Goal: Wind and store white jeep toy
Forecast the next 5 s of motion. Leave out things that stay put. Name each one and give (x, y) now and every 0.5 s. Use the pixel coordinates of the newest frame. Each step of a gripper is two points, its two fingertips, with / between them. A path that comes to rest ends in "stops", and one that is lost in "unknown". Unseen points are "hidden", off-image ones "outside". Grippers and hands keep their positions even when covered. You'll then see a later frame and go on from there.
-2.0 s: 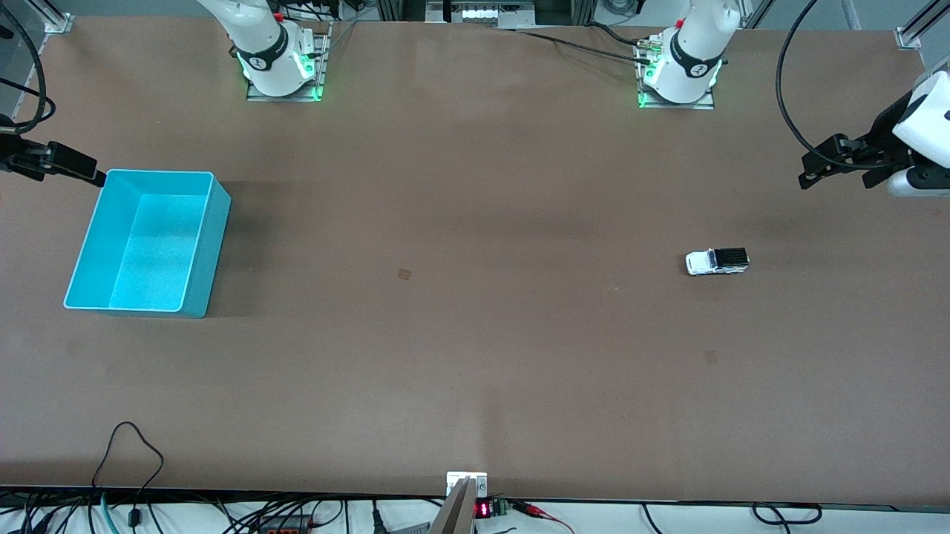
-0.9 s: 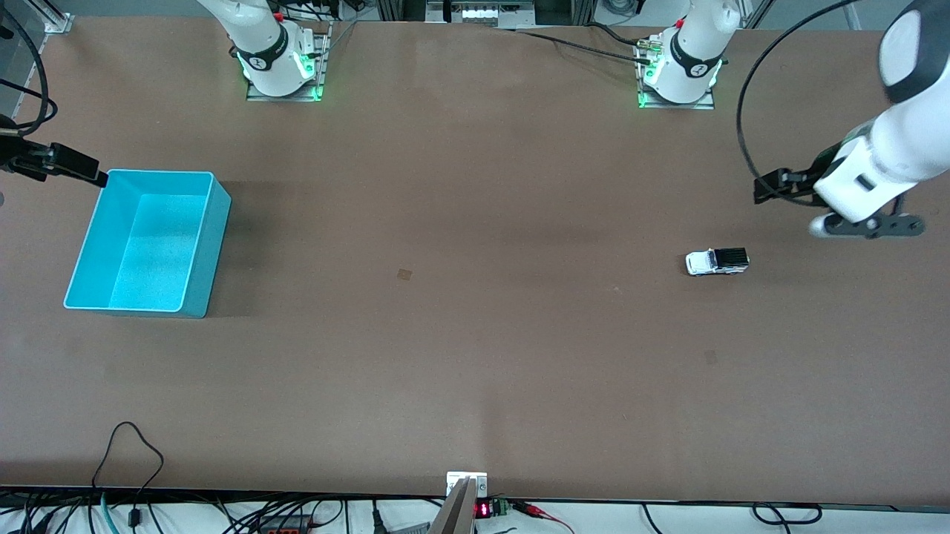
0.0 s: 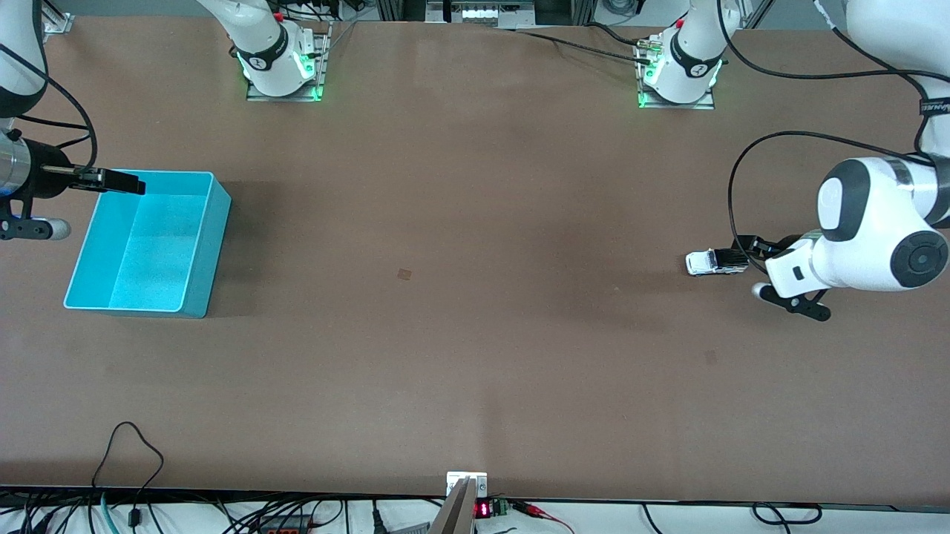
robot's left gripper: (734, 247)/(774, 263) (732, 246)/(760, 276) (731, 241)/(747, 278) (727, 248)/(741, 286) (723, 238)/(734, 276) (725, 242)/(731, 280) (723, 241)/(730, 278) stops
robot's right gripper: (92, 183)/(142, 188) (109, 169)/(158, 175) (142, 146)/(188, 158) (177, 142)/(220, 163) stops

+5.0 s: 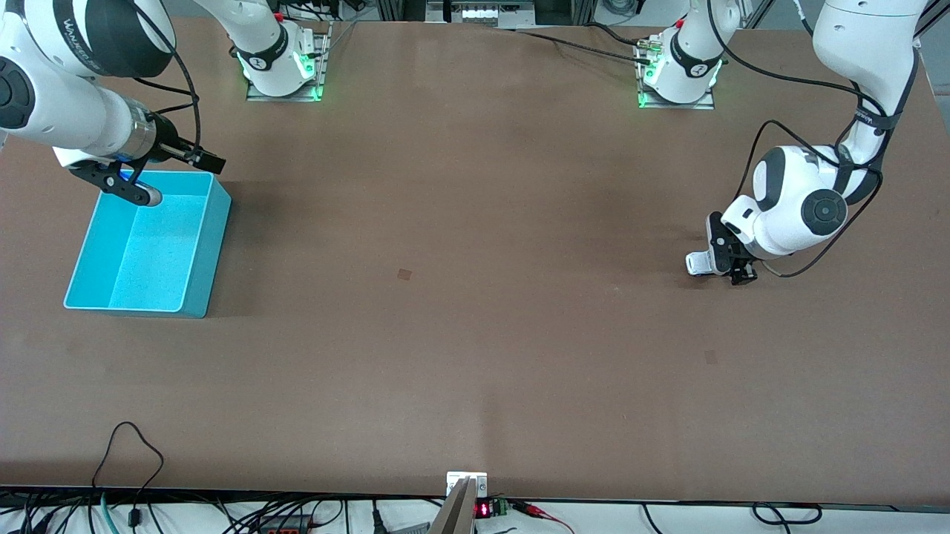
robot's left gripper: (719, 237)/(725, 273) (718, 241)/(723, 274) (717, 249)/(720, 269) (718, 250)/(720, 269) (721, 254)/(725, 274) (721, 254)/(725, 273) (722, 254)/(726, 274) (722, 255)/(725, 274) (722, 255)/(725, 275) (725, 255)/(729, 274) (737, 254)/(741, 274)

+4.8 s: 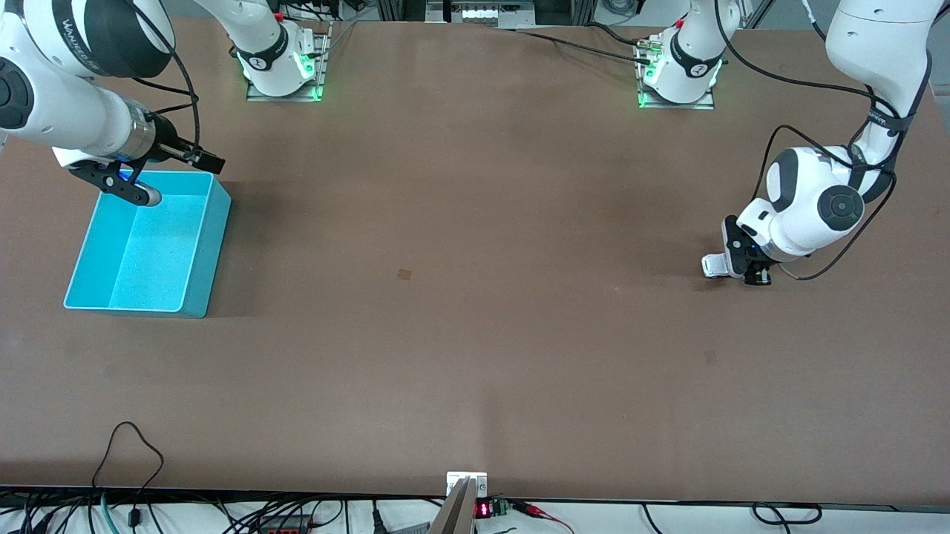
white jeep toy: (732, 264) (742, 263) (756, 262) (769, 261) (778, 260) (786, 260) (756, 261) (694, 265) (622, 269) (551, 274) (488, 276)
robot's left gripper: (734, 254)/(737, 274) (744, 254)/(747, 274) (757, 253)/(761, 273) (771, 252)/(774, 271) (782, 251)/(786, 271) (787, 249)/(791, 271) (772, 245)/(773, 281) (767, 239)/(768, 278) (745, 241)/(745, 281) (729, 238)/(738, 280) (718, 240)/(736, 283)

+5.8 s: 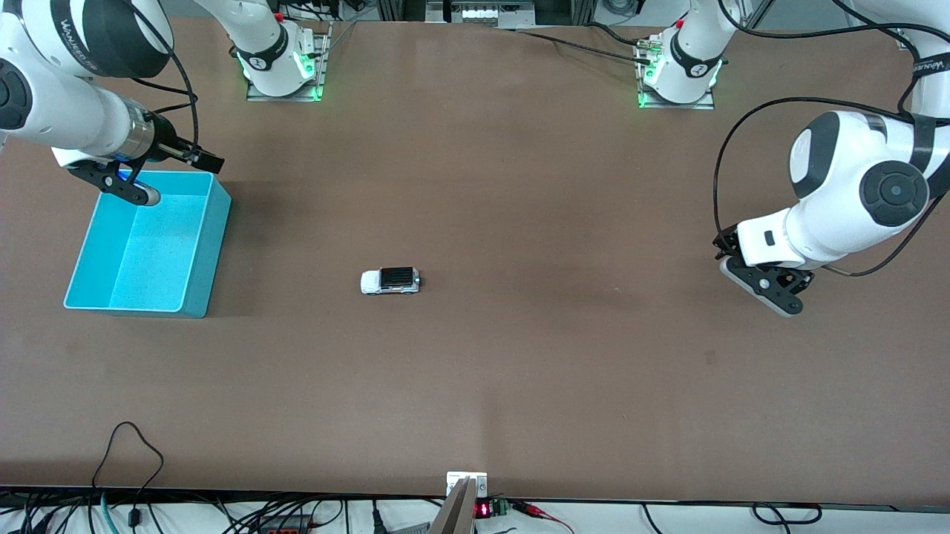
robot's left gripper: (720, 256)/(761, 285) (735, 265)/(783, 289) (757, 269)/(813, 277) (799, 245)/(856, 246) (804, 230)/(862, 231) (805, 228)/(863, 228) stops
robot's right gripper: (175, 141)/(218, 163) (175, 141)/(218, 163) (183, 149)/(224, 172) (257, 169)/(289, 201) (311, 204)/(323, 244) (343, 230)/(348, 270) (359, 249)/(361, 289) (376, 251)/(378, 289) (379, 255)/(379, 293) (384, 257)/(384, 294) (385, 264)/(385, 290)

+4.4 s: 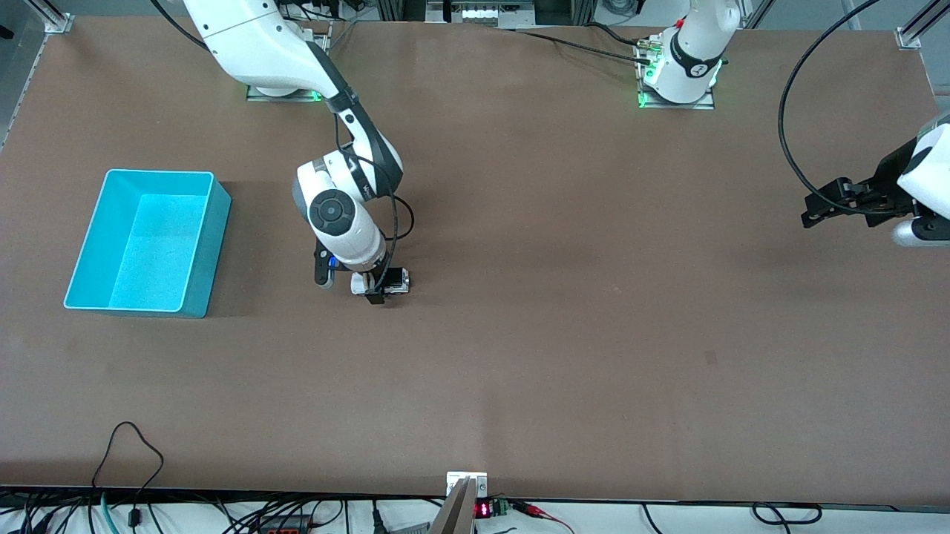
white jeep toy: (380, 282) (380, 280) (380, 279) (359, 283) (297, 271) (198, 242) (136, 217) (134, 220) (151, 220) (157, 226) (164, 233)
robot's right gripper: (382, 258)/(382, 295) (385, 260)/(385, 292) (385, 268)/(386, 288) (362, 270)/(366, 290) (297, 259)/(307, 279) (189, 227)/(205, 244) (130, 205)/(151, 216) (126, 210)/(149, 215) (143, 211)/(166, 214) (145, 219)/(166, 222) (154, 224)/(175, 226)

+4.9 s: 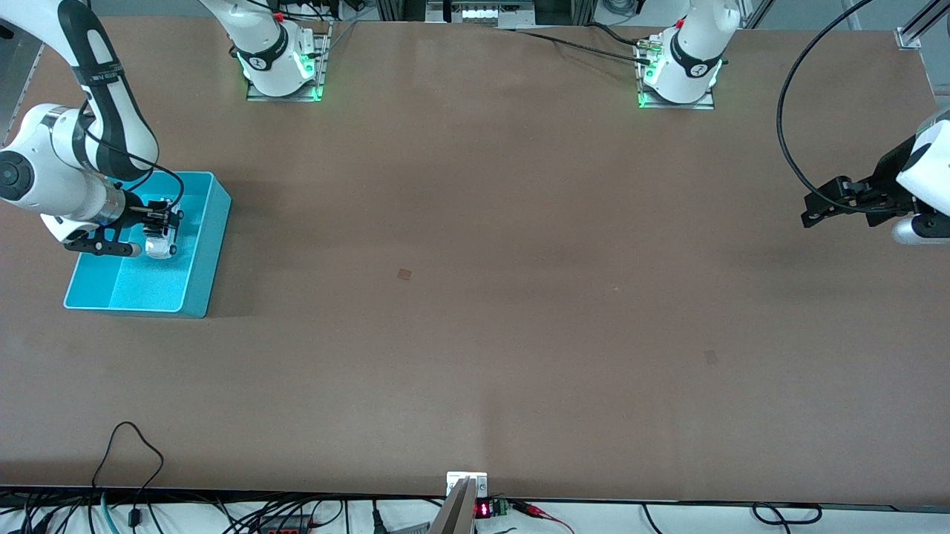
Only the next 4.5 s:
robot's right gripper: (152, 222)/(173, 224) (161, 231)/(181, 233) (165, 232)/(185, 235) (158, 231)/(188, 235) (143, 231)/(181, 236) (102, 214)/(147, 220) (51, 192)/(107, 198) (33, 176)/(94, 178) (69, 184)/(125, 184) (67, 185)/(124, 185)

